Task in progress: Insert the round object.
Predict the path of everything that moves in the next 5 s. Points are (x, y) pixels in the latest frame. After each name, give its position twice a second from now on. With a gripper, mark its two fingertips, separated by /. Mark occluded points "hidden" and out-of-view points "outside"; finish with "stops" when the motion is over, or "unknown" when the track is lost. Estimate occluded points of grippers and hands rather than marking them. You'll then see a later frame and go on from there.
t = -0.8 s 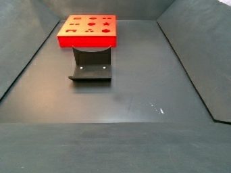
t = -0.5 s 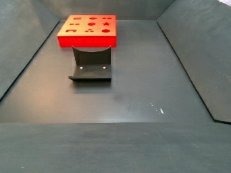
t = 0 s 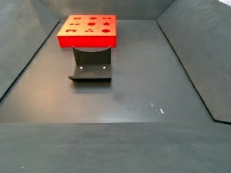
green round peg: hidden hidden hidden (99, 3) (97, 2) (95, 4) (89, 6) (84, 7) (86, 8) (89, 10) (91, 12)
robot gripper: outside outside outside outside outside outside outside outside (82, 1)/(92, 1) (84, 5)/(94, 5) (86, 9)/(96, 9)

